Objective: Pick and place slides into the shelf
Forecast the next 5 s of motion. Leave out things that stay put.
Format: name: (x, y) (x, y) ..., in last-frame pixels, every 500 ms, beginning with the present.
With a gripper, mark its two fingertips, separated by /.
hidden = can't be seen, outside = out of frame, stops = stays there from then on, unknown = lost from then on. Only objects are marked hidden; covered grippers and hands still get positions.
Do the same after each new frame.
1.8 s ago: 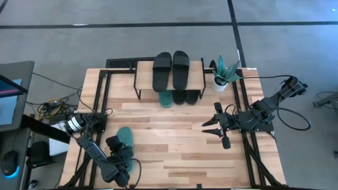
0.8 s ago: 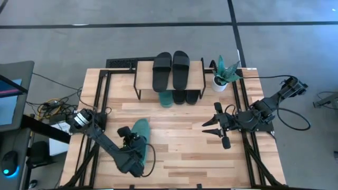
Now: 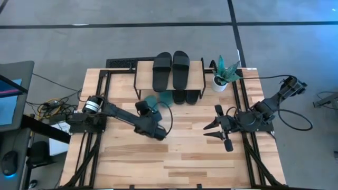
green slide sandal: (153, 115) (153, 112) (153, 108) (152, 105) stops
robot's left gripper: (148, 109)/(148, 109) (150, 104)/(150, 104) (151, 100)/(151, 100) (149, 97)/(149, 98) (149, 96)/(150, 99) (148, 99)/(149, 103) (148, 103)/(150, 107) (152, 109)/(153, 113) (149, 122)/(150, 125) (147, 128)/(147, 128) (146, 128)/(146, 128)

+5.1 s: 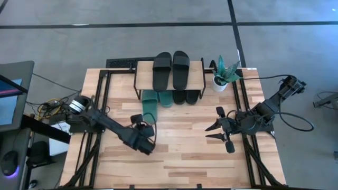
green slide sandal: (150, 105) (150, 105) (150, 105) (150, 104) (149, 102) (148, 99) (148, 93) stops
robot's left gripper: (146, 128)/(146, 128) (148, 127)/(148, 127) (151, 124)/(151, 124) (151, 123)/(151, 123) (151, 122)/(151, 122) (150, 117)/(150, 117) (150, 109)/(150, 109) (151, 106)/(151, 106) (152, 111)/(152, 111) (161, 113)/(161, 113) (166, 110)/(166, 110)
robot's right gripper: (206, 136)/(205, 132) (205, 134)/(204, 129) (205, 133)/(204, 129) (205, 133)/(204, 129) (205, 132)/(204, 128) (204, 131)/(204, 126) (203, 127)/(202, 123) (202, 125)/(202, 121) stops

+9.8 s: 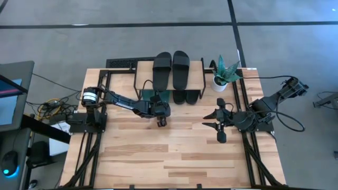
robot's left gripper: (165, 108)/(166, 112) (166, 112)/(167, 116) (181, 107)/(181, 112) (174, 84)/(176, 90) (149, 87)/(150, 93) (134, 71)/(135, 78) (134, 78)/(135, 85) (125, 87)/(126, 93) (124, 94)/(124, 100) (122, 97)/(122, 102) (124, 97)/(124, 102)
robot's right gripper: (202, 123)/(202, 119) (202, 123)/(202, 119) (202, 123)/(202, 119) (201, 120)/(201, 115) (210, 103)/(211, 98) (213, 103)/(213, 99) (216, 101)/(215, 97) (221, 101)/(220, 97) (216, 105)/(215, 102) (219, 104)/(219, 100) (218, 102)/(218, 99)

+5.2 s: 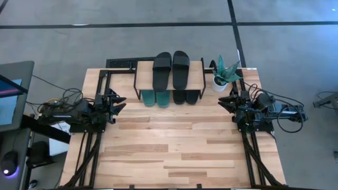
robot's left gripper: (126, 99)/(125, 103) (125, 98)/(125, 103) (125, 98)/(125, 102) (131, 104)/(131, 108) (132, 109)/(132, 114) stops
robot's right gripper: (218, 102)/(218, 99) (216, 105)/(215, 102) (212, 110)/(212, 107) stops

